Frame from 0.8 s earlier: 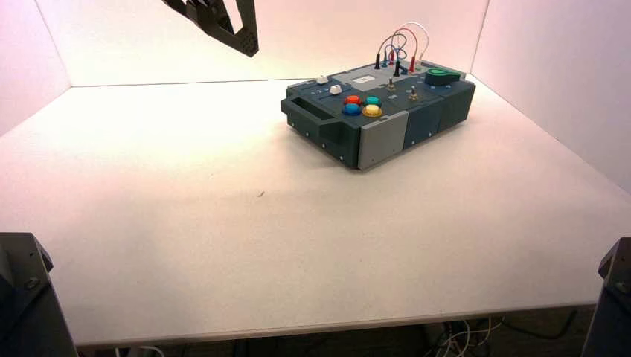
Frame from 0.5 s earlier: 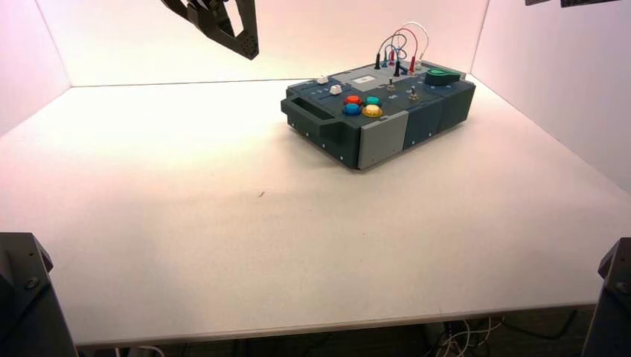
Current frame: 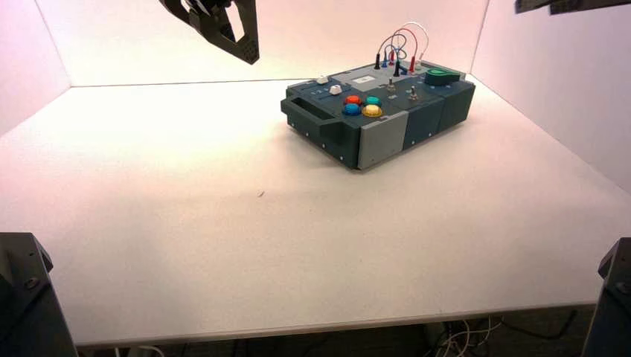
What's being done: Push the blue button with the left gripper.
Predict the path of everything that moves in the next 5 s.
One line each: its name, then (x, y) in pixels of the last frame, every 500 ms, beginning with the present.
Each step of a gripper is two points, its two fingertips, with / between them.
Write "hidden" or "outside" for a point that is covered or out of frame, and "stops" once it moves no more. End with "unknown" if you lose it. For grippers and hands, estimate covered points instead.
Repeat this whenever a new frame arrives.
robot's left gripper: (217, 31)/(262, 66) (218, 42)/(263, 77) (222, 49)/(265, 85) (241, 46)/(285, 79) (283, 20)/(329, 46) (342, 68)/(351, 75) (357, 86)/(358, 86) (360, 91)/(360, 91) (361, 102)/(362, 102) (361, 102)/(361, 102) (368, 43)/(370, 44)
robot's right gripper: outside/(598, 4) (513, 12)/(581, 20) (499, 30)/(562, 30) (498, 30)/(560, 28) (500, 26)/(561, 24) (503, 15)/(565, 15) stops

